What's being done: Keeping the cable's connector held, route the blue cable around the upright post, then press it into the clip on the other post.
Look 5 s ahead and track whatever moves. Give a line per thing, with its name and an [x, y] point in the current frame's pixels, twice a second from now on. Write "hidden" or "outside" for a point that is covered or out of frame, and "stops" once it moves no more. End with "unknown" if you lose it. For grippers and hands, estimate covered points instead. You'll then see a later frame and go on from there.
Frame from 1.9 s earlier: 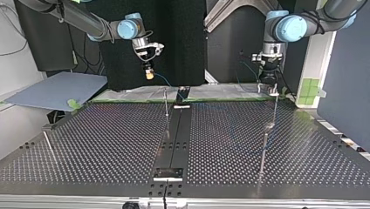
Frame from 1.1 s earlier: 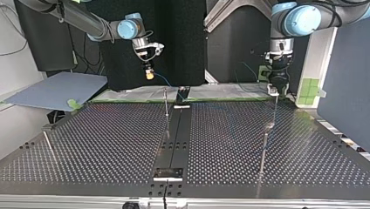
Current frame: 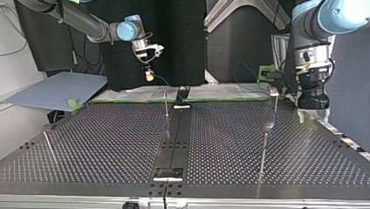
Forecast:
robot's left gripper: [315, 121] [297, 130] [287, 136] [282, 141] [289, 144] [269, 127] [267, 116] [266, 123] [267, 125] [273, 123] [276, 122]

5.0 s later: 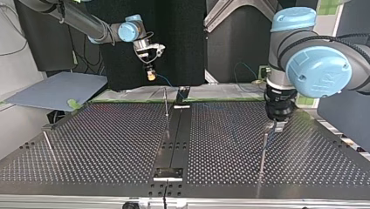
robot's left gripper: [276, 122] [263, 124] [242, 129] [222, 132] [231, 138] [232, 140] [237, 142] [239, 143] [238, 142] [237, 138] [237, 133]

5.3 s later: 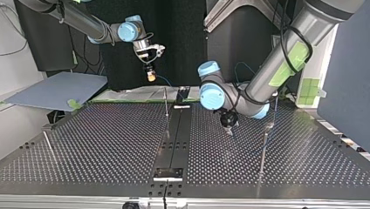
blue cable with connector: [232, 114] [232, 114] [232, 114] [232, 114] [232, 114] [233, 113] [233, 112] [233, 111] [233, 110] [233, 108] [231, 104]
robot's left gripper: [232, 128] [228, 122] [223, 117] [221, 112] [217, 111] [214, 103] [208, 101] [204, 100] [202, 101] [204, 100] [202, 97]

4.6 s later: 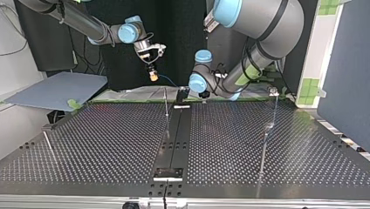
blue cable with connector: [232, 107] [230, 103] [226, 92] [223, 82] [221, 76] [219, 77] stops
robot's left gripper: [203, 98] [202, 97] [196, 96] [191, 93] [190, 87] [184, 82] [175, 79] [171, 75] [172, 77] [175, 77] [177, 79]

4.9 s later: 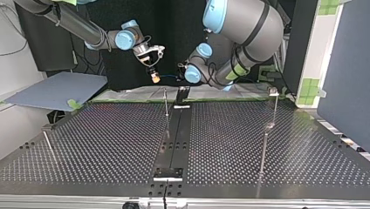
blue cable with connector: [217, 77] [217, 78] [216, 79] [213, 80] [210, 81] [208, 82] [206, 84] [205, 87] [204, 88] stops
robot's left gripper: [178, 78] [178, 80] [179, 83] [178, 86] [177, 90] [175, 89] [175, 90] [172, 98] [174, 101] [175, 100] [174, 105]
robot's right gripper: [156, 78] [156, 78] [154, 78] [150, 77] [146, 84] [141, 88] [137, 90] [136, 93] [135, 95] [136, 94] [133, 97]

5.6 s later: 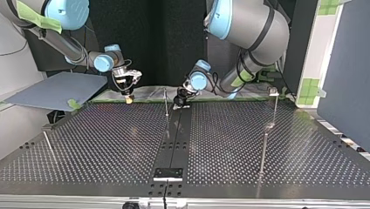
blue cable with connector: [201, 92] [201, 92] [200, 88] [198, 84] stops
robot's left gripper: [175, 108] [180, 104] [178, 94] [172, 78] [173, 76] [170, 80] [166, 89] [168, 84] [169, 85] [169, 85] [172, 82]

